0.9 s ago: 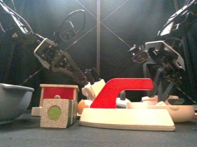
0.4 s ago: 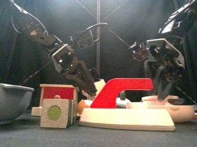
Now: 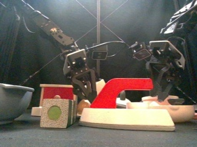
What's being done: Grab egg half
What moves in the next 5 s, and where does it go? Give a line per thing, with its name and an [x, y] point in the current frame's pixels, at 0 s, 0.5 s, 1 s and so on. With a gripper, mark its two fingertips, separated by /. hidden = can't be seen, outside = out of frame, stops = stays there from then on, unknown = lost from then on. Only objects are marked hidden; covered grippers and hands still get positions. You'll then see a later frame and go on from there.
brown egg half: [85, 107] [86, 107] [87, 107] [89, 107] [81, 107] [80, 107] [82, 107] [82, 108] [82, 108] [82, 108] [84, 108]
left gripper: [93, 103]/[84, 99] [90, 110]/[79, 105] [92, 102]/[84, 102] [95, 93]/[88, 99] [90, 104]/[77, 99] [86, 105]/[75, 100] [74, 102]/[69, 101] [68, 97]/[65, 96] [66, 103]/[59, 103] [68, 109]/[59, 110] [71, 109]/[62, 111]
right gripper: [160, 102]/[153, 97] [161, 102]/[154, 97] [162, 102]/[155, 97] [162, 103]/[155, 97] [163, 103]/[156, 99] [164, 104]/[158, 100] [164, 105]/[158, 101] [164, 106]/[159, 102] stops

